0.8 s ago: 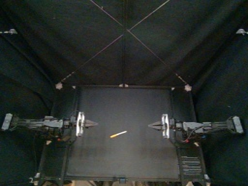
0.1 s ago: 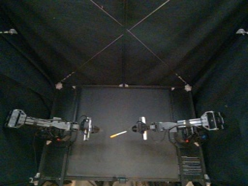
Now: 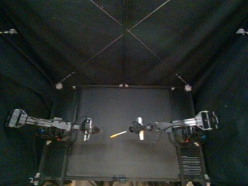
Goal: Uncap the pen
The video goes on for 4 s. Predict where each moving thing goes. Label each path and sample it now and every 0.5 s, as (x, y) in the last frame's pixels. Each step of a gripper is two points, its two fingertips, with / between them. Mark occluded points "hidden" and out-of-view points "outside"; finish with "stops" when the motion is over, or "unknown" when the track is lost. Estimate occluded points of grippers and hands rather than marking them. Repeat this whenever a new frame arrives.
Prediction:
white pen body: (120, 134) (120, 134) (120, 134) (119, 133) (118, 132) (118, 130) (118, 129) (119, 128) (122, 128)
orange pen cap: (114, 136) (114, 136) (114, 136) (113, 133) (112, 131) (111, 130) (111, 129) (111, 128) (108, 128)
robot's left gripper: (101, 132)/(101, 132) (101, 133)/(101, 133) (101, 133)/(101, 133) (101, 133)/(100, 134) (106, 127)/(105, 135) (110, 125)/(110, 134) (110, 124)/(110, 132) (110, 126)/(110, 130) (107, 126)/(107, 130)
robot's right gripper: (131, 133)/(131, 133) (125, 136)/(125, 132) (126, 138)/(126, 131) (127, 136)/(127, 133) (125, 134)/(125, 131) (124, 133)/(124, 131) (124, 133)/(124, 131) (125, 133)/(125, 130) (129, 133)/(129, 130)

